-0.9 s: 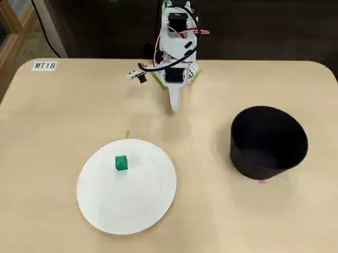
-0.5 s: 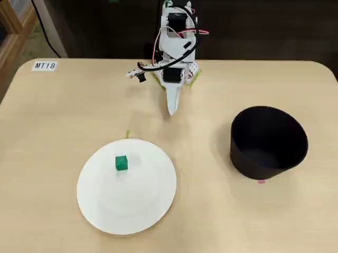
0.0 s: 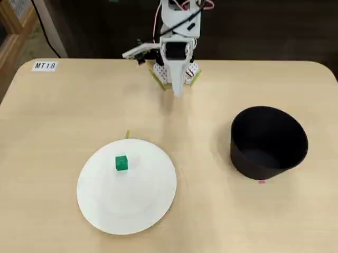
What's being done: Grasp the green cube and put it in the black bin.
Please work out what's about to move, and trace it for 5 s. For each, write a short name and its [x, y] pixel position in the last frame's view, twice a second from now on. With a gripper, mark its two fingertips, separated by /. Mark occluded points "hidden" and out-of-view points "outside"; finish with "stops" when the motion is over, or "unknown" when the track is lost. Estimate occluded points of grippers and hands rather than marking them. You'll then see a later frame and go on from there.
green cube: [121, 163] [121, 163] [121, 163] [121, 163] [121, 163] [121, 163] [121, 165] [121, 165] [129, 159] [176, 132] [254, 108]
white robot gripper: [177, 96]/[179, 94] [175, 111]/[177, 109] [143, 130]/[145, 127] [132, 148]/[135, 137] [120, 164]/[129, 141] [115, 175]/[126, 149] [115, 174]/[123, 157] [115, 173]/[121, 161] [122, 167]/[129, 155] [166, 141]/[176, 129] [245, 119]/[250, 105]

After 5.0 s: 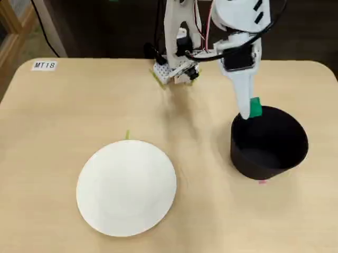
green cube: [254, 108] [271, 113] [268, 116] [261, 123] [256, 137] [254, 144] stops
white robot gripper: [245, 119]/[250, 105] [265, 123]/[268, 110] [261, 126]/[265, 113] [255, 133]/[258, 120] [251, 135]/[250, 122] [186, 121]/[186, 113] [166, 111]/[168, 108] [185, 112]/[186, 110] [177, 114]/[179, 112] stops

